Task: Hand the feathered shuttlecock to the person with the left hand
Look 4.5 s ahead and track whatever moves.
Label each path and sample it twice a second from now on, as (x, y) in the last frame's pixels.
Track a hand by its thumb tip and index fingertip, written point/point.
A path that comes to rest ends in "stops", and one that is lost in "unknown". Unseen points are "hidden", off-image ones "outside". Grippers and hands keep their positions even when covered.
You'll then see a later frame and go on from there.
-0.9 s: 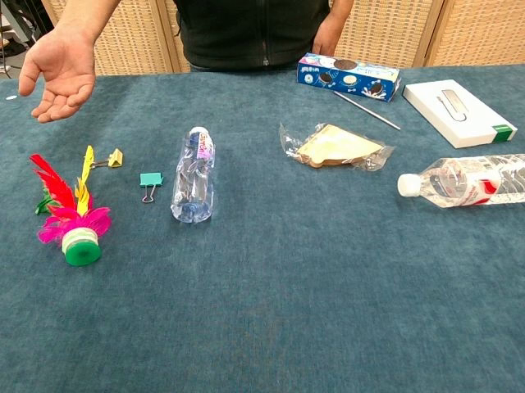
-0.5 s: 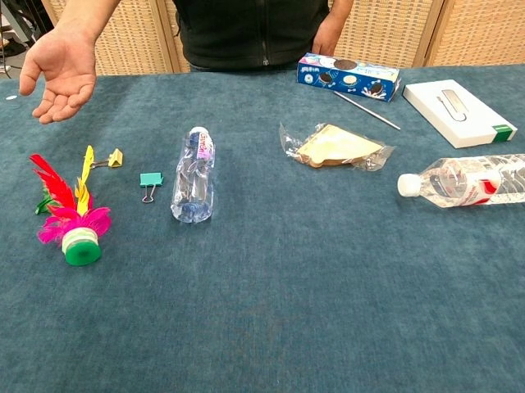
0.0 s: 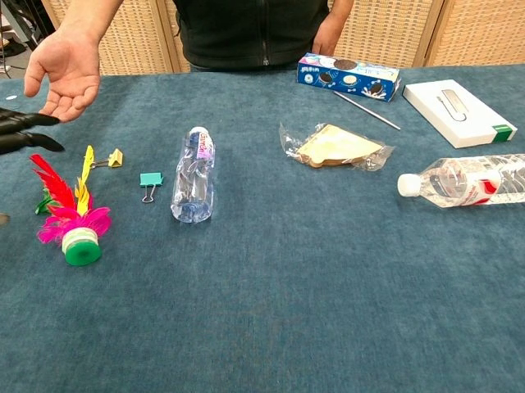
colorful feathered shuttlecock: (73, 212) (73, 212) (74, 212) (72, 204) (64, 168) (38, 71) (31, 37) (31, 38) (39, 48) (38, 53)
five-fingered robot hand: (7, 219)/(63, 150) (30, 205)/(68, 161) (49, 191)/(68, 175) (49, 178)/(59, 172) (38, 150)/(47, 145) outside outside outside outside outside

